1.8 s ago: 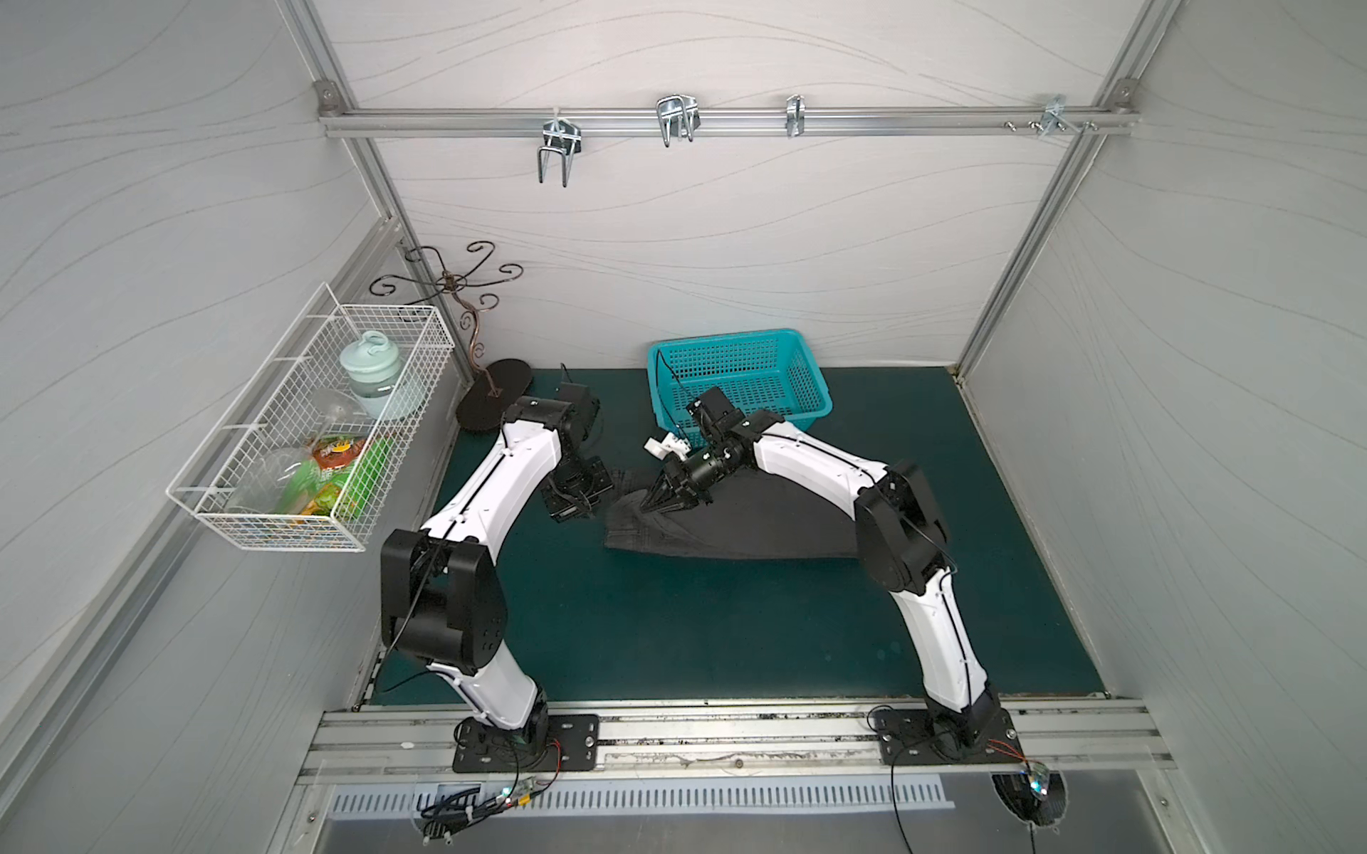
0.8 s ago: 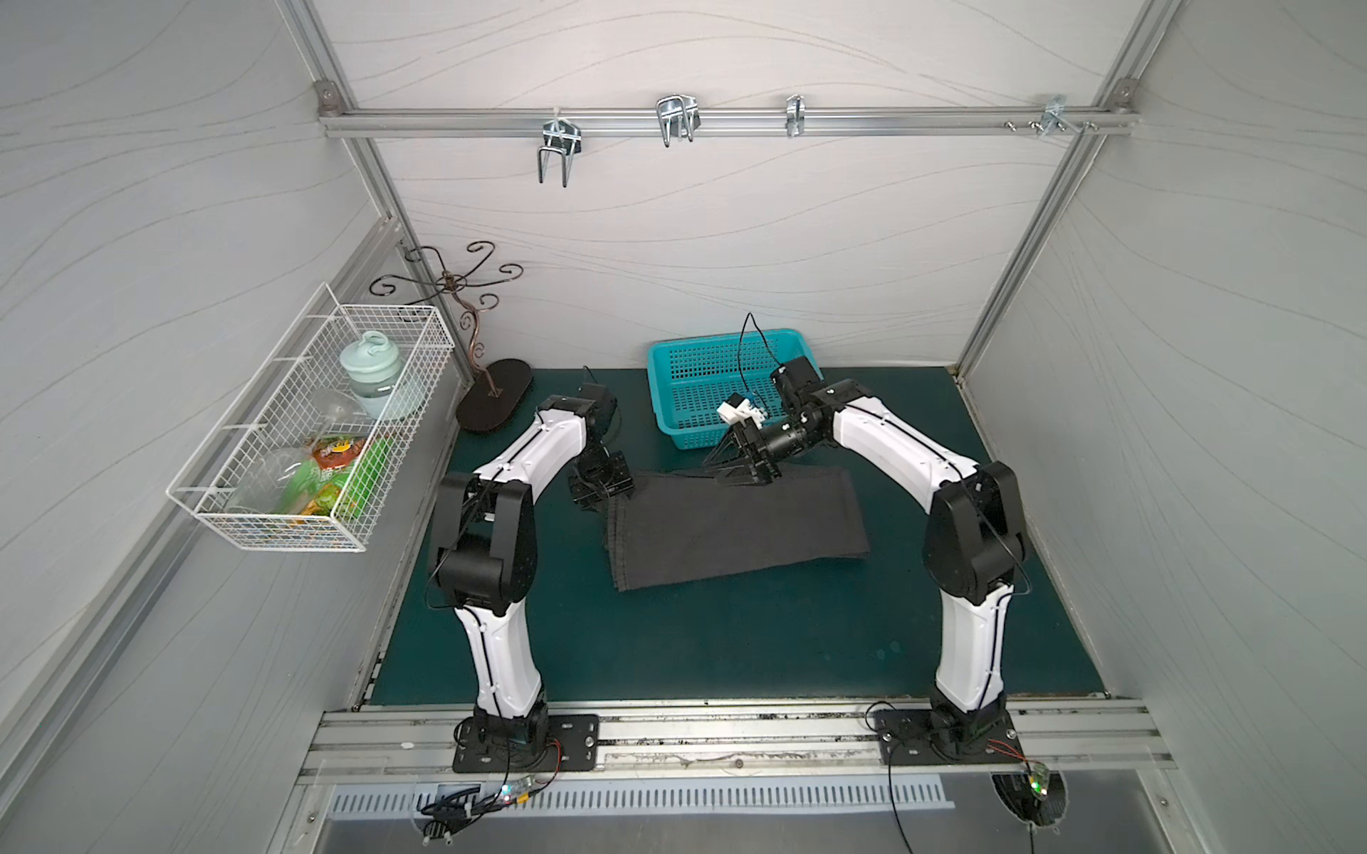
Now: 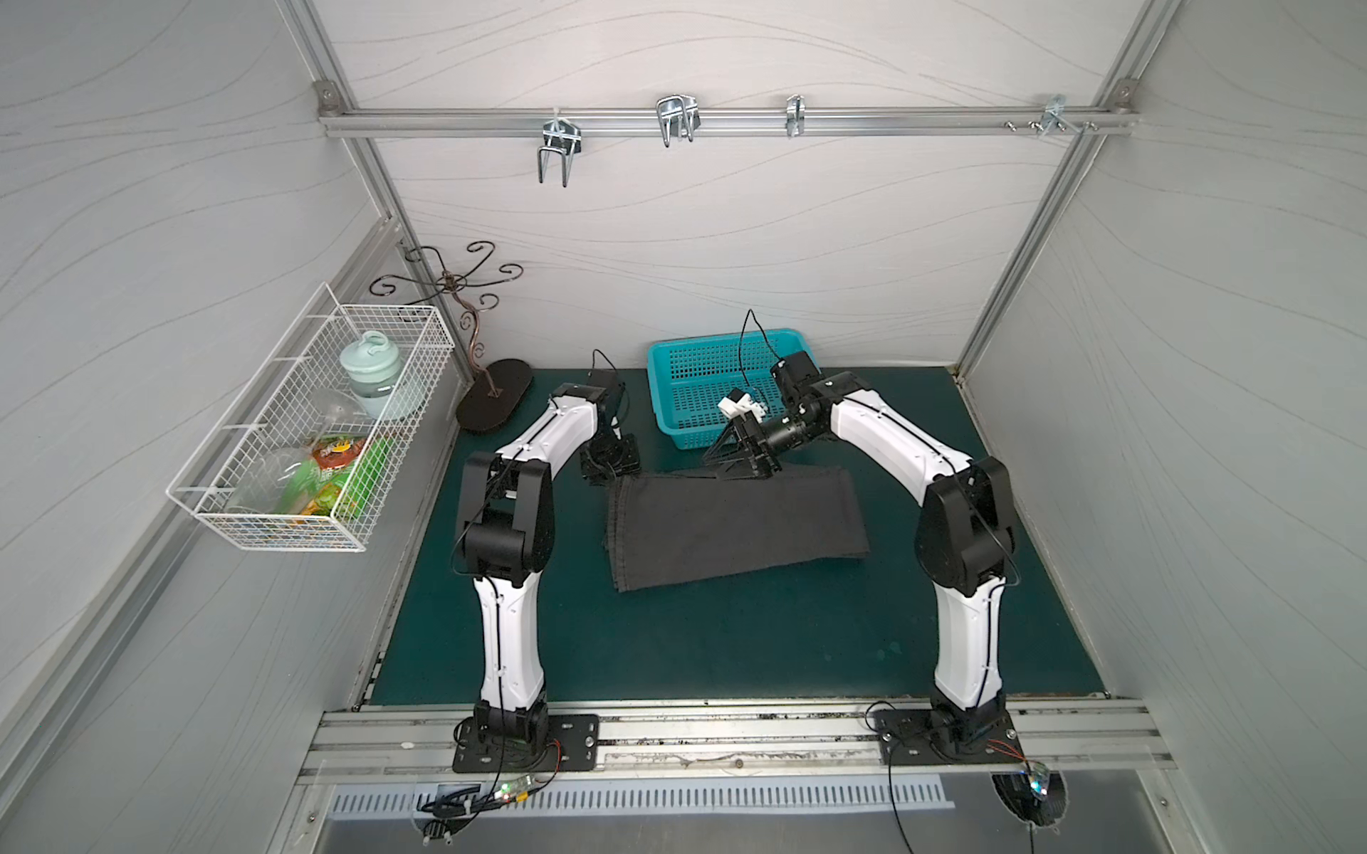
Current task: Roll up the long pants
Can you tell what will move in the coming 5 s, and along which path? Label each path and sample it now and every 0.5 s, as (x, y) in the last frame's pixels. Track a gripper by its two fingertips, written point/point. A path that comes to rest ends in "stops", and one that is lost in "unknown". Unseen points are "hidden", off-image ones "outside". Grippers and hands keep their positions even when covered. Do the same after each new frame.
dark grey long pants: (733, 523) (731, 525) (731, 525) (722, 516) (714, 507) (712, 500) stops
robot's left gripper: (611, 483)/(637, 476) (622, 482)/(627, 481) (625, 478)/(629, 477) (622, 444)/(626, 443) (624, 439)/(628, 438) (627, 433)/(632, 432) (627, 417)/(631, 416) (632, 415)/(636, 414) (615, 432)/(643, 425) (583, 430)/(588, 428) (638, 477)/(639, 477)
robot's right gripper: (705, 460)/(717, 475) (705, 458)/(718, 474) (708, 456)/(720, 471) (713, 452)/(725, 468) (722, 454)/(734, 468) (752, 511)/(753, 512) (754, 511)/(755, 511) (754, 513)/(755, 513) (756, 513)/(756, 514) (784, 494)/(784, 494) (802, 500)/(802, 501)

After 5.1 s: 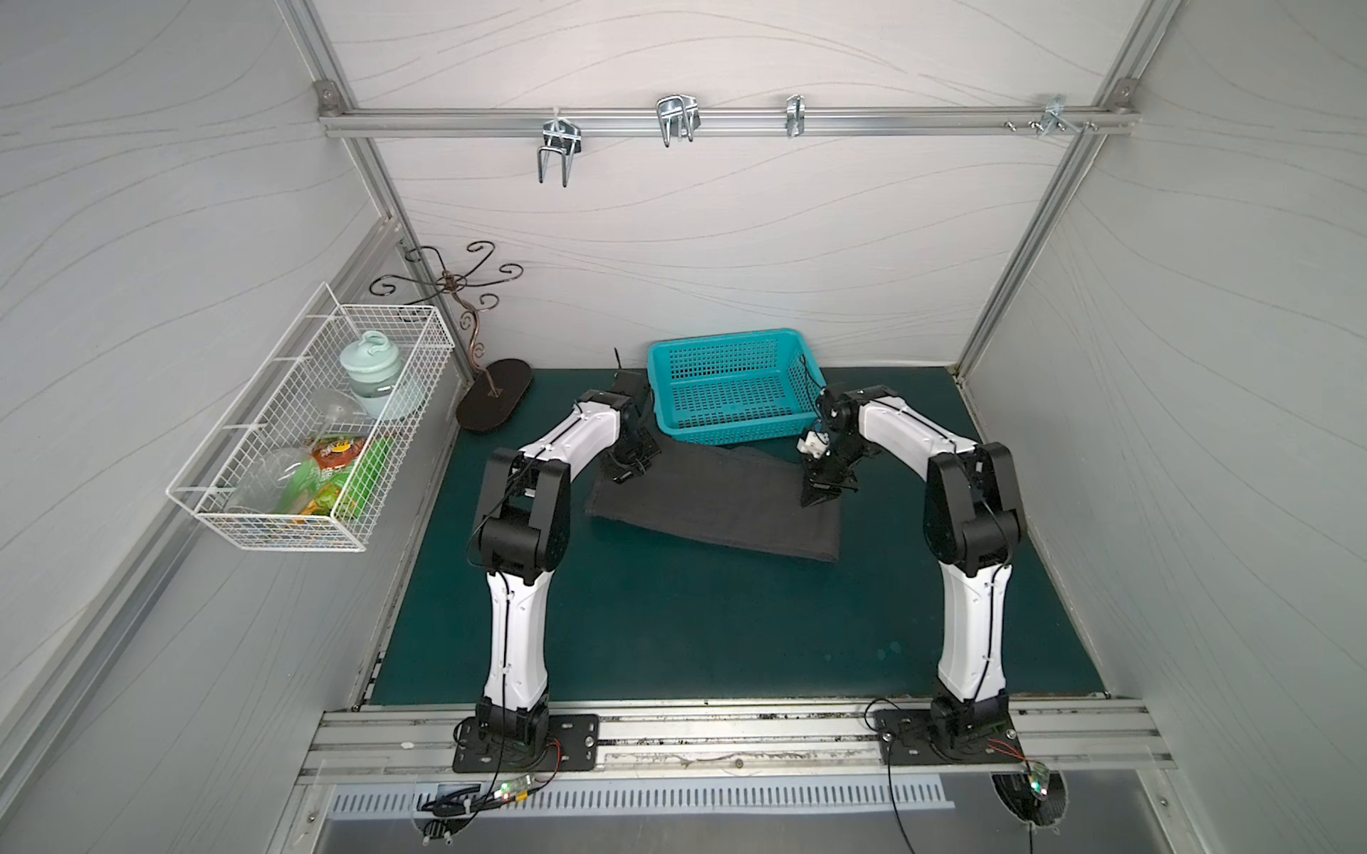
dark grey long pants: (711, 493) (694, 497) (654, 515) (654, 508) (660, 515) (660, 517) (660, 519) (662, 517) (674, 505) (685, 494) (690, 489)
teal plastic basket: (739, 384) (739, 384) (739, 384) (739, 384) (741, 384) (828, 390) (880, 393) stops
robot's left gripper: (640, 472)/(640, 471) (625, 463)/(626, 462) (617, 441)/(617, 440) (638, 397)/(641, 395) (655, 381)/(656, 380) (742, 374)/(742, 373) (731, 422)/(731, 422) (662, 458)/(663, 457) (671, 451)/(672, 450) (722, 435)/(722, 434) (717, 424)/(717, 423)
robot's right gripper: (803, 505)/(803, 505) (783, 541)/(783, 541) (696, 585)/(697, 585) (780, 469)/(781, 469) (790, 482)/(790, 482) (792, 479)/(793, 479) (761, 494)/(762, 494) (711, 525)/(711, 525) (707, 559)/(707, 559) (705, 547)/(705, 547) (688, 558)/(688, 558)

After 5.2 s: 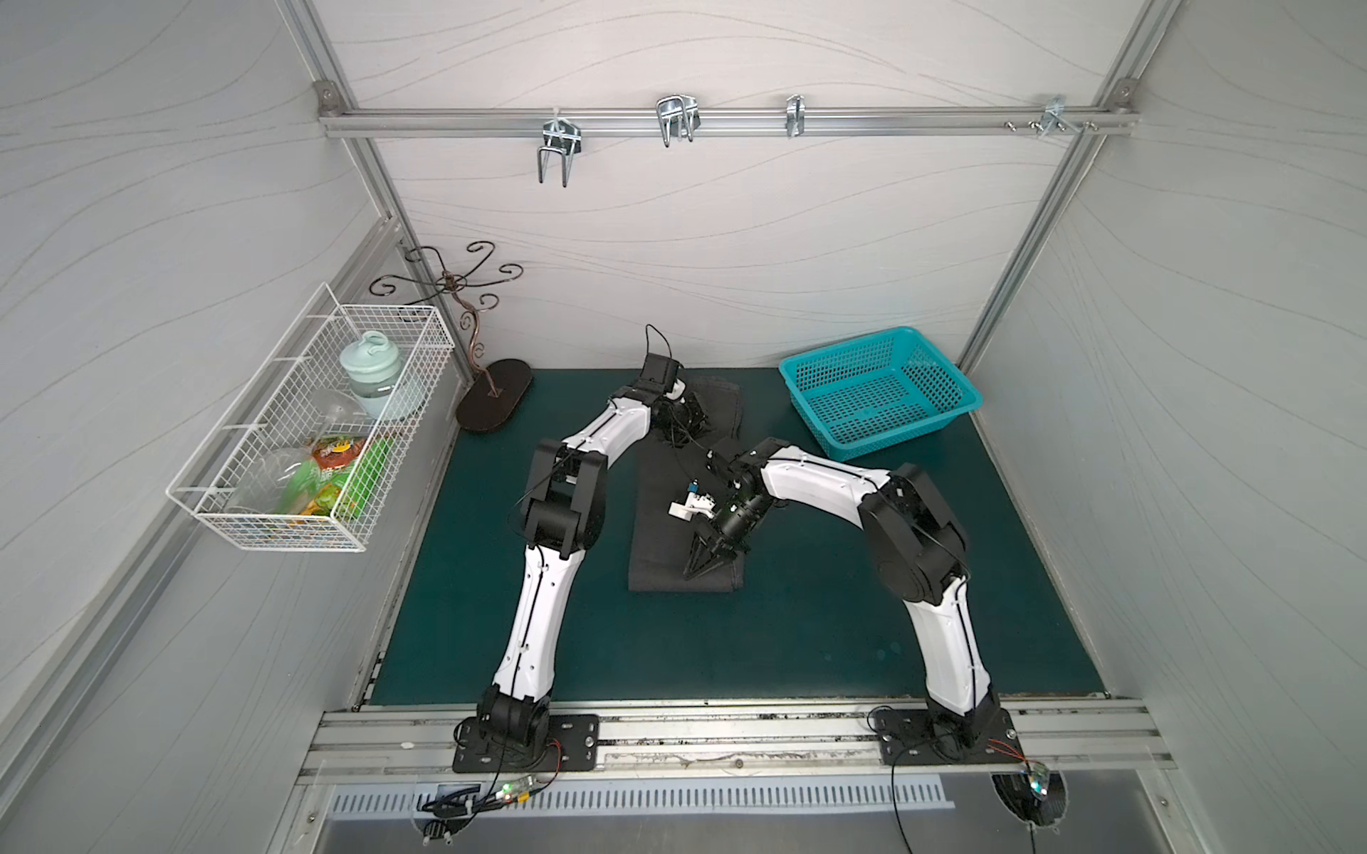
dark grey long pants: (690, 489) (688, 489) (688, 488) (696, 470) stops
robot's left gripper: (715, 428)/(716, 427) (712, 434)/(713, 434) (689, 461)/(690, 460) (680, 531)/(680, 530) (680, 507)/(680, 506) (651, 472)/(652, 472) (663, 516)/(663, 515) (671, 551)/(671, 551) (677, 551)/(677, 551) stops
robot's right gripper: (686, 577)/(686, 577) (689, 596)/(689, 597) (690, 590)/(690, 591) (698, 573)/(698, 573) (699, 573)/(699, 573) (700, 574)/(700, 574) (700, 574)/(700, 574) (700, 574)/(700, 574) (718, 567)/(719, 567) (746, 491)/(746, 491) (750, 569)/(762, 537)

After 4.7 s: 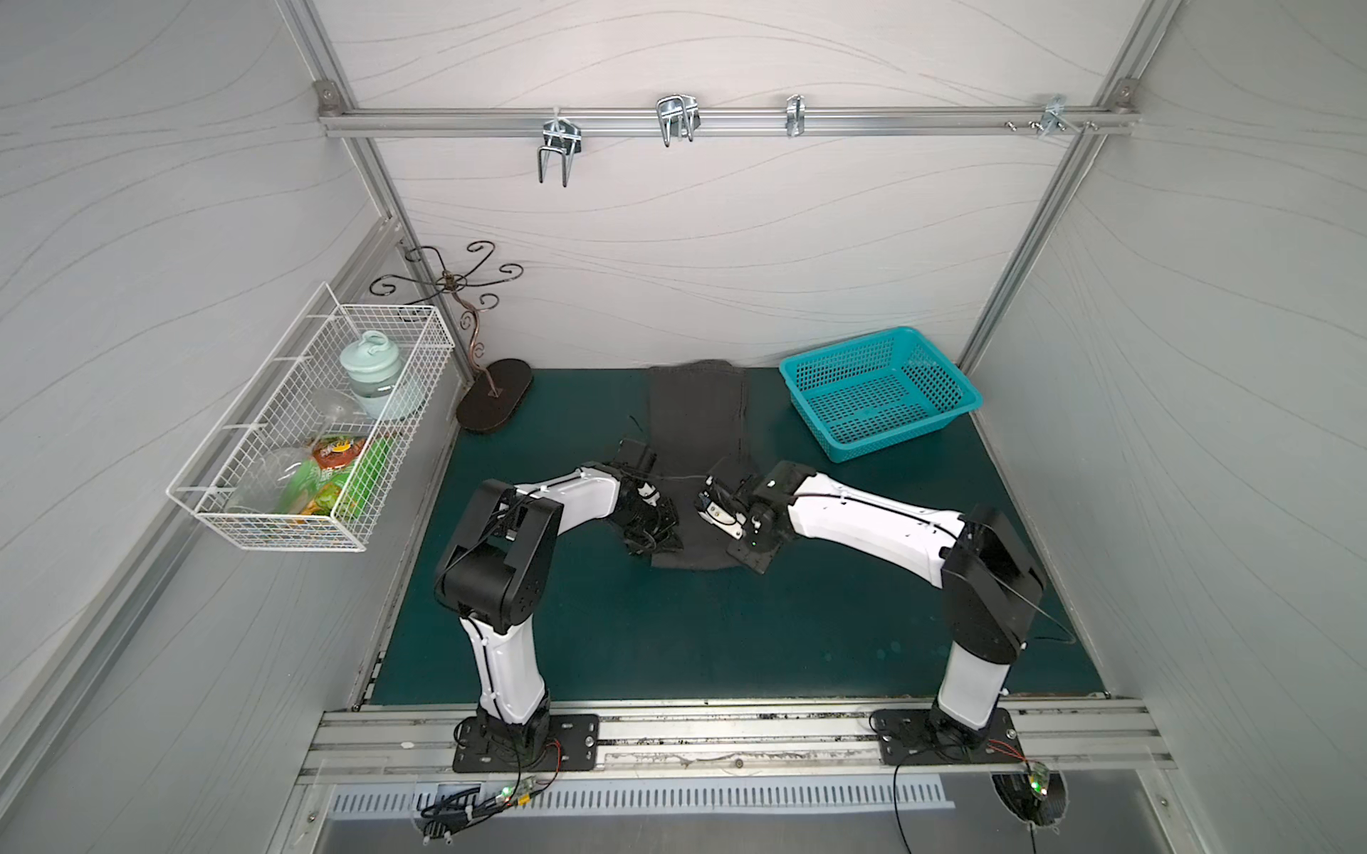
dark grey long pants: (703, 465) (704, 463) (700, 462) (698, 460) (698, 459) (697, 475) (696, 492) stops
robot's left gripper: (680, 547)/(680, 547) (681, 544)/(682, 544) (668, 543)/(669, 542) (668, 544)/(668, 543) (668, 544)/(669, 544) (667, 544)/(667, 544) (646, 506)/(652, 503) (636, 510)/(642, 508) (629, 517)/(636, 515) (625, 531)/(625, 530) (666, 555)/(667, 555)
robot's right gripper: (753, 554)/(760, 542) (753, 589)/(762, 546) (741, 586)/(745, 544) (723, 575)/(725, 535) (715, 551)/(718, 523) (715, 548)/(716, 545) (712, 587)/(712, 584) (703, 592)/(704, 589) (696, 585)/(698, 584) stops

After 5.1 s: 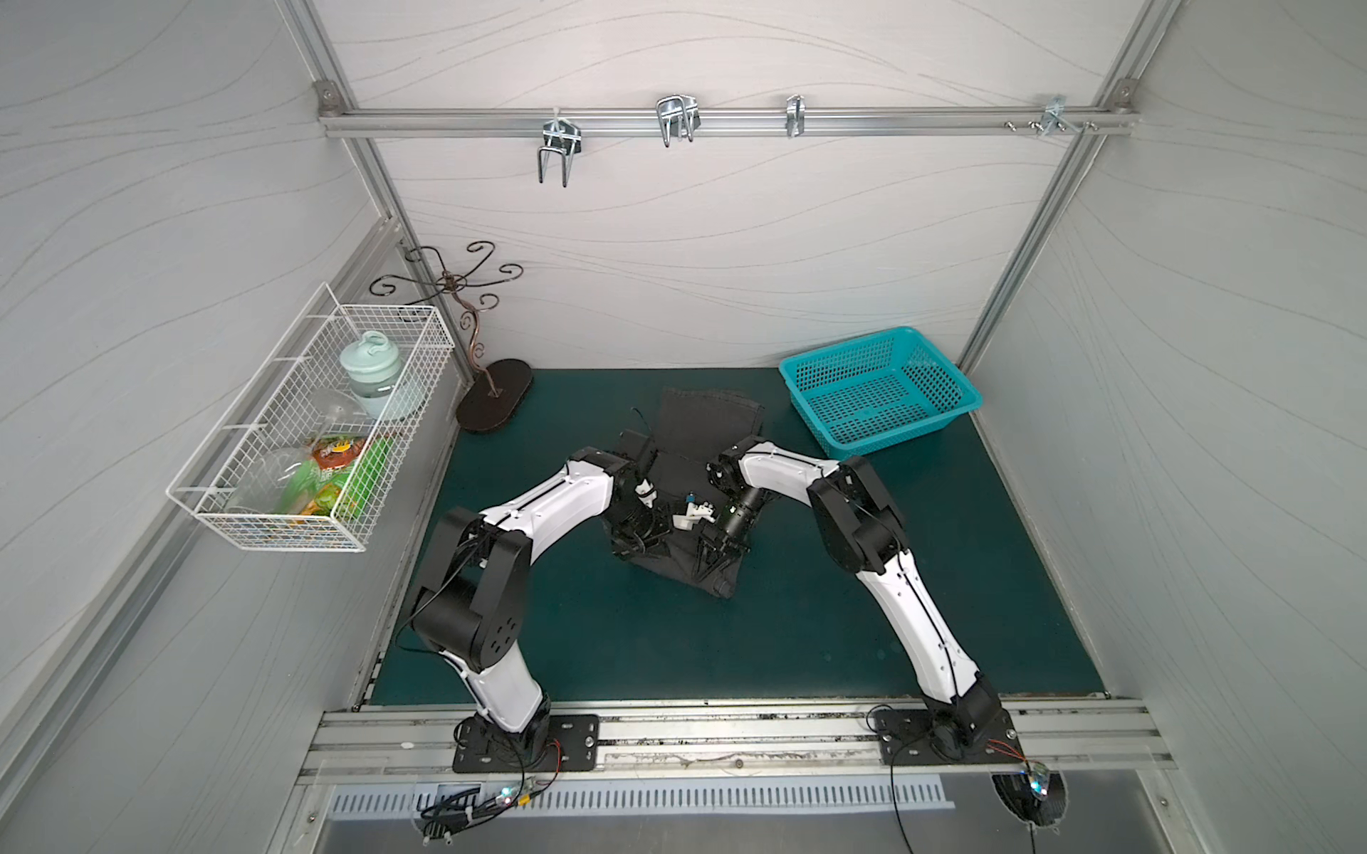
robot's left gripper: (668, 555)/(669, 554) (668, 556)/(668, 555) (667, 558)/(667, 557) (667, 557)/(668, 556) (664, 554)/(665, 554) (664, 555)/(664, 554) (664, 558)/(664, 558) (643, 566)/(644, 566) (647, 549)/(648, 549) (644, 552)/(645, 552) (637, 555)/(638, 555)
robot's right gripper: (697, 580)/(699, 581) (697, 579)/(703, 581) (722, 550)/(732, 545) (714, 581)/(714, 581) (718, 596)/(718, 596) (719, 588)/(719, 587) (722, 564)/(722, 564) stops

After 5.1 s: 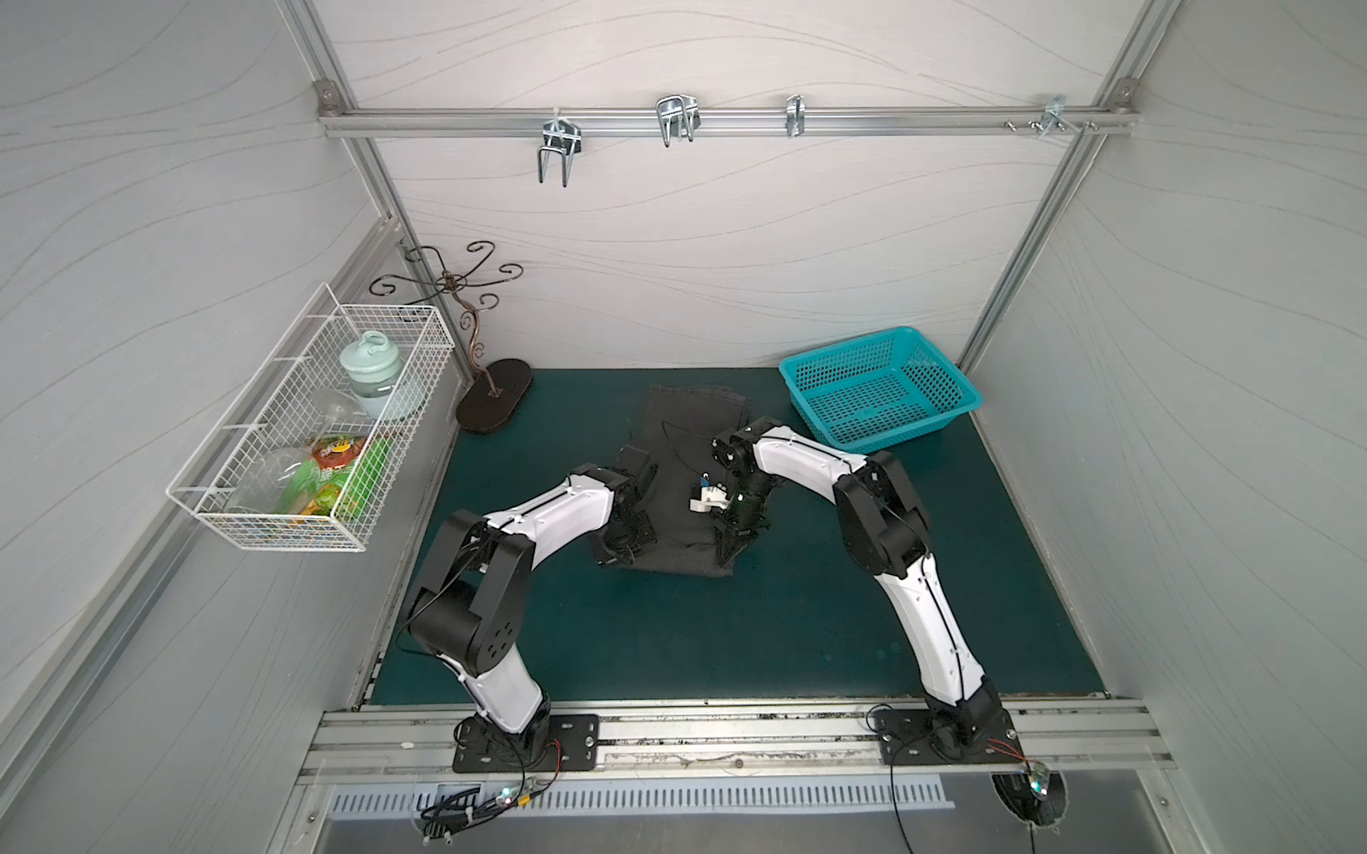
robot's left gripper: (627, 558)/(628, 558) (600, 574)/(601, 574) (643, 529)/(643, 529) (642, 536)/(643, 536) (630, 541)/(630, 541) stops
robot's right gripper: (722, 563)/(722, 563) (722, 563)/(723, 563) (723, 561)/(723, 561) (724, 558)/(724, 558) (727, 555)/(727, 555) (746, 546)/(755, 537) (716, 588)/(729, 549) (715, 595)/(715, 551) (708, 561)/(710, 530) (714, 541)/(714, 536) (702, 572)/(702, 566)

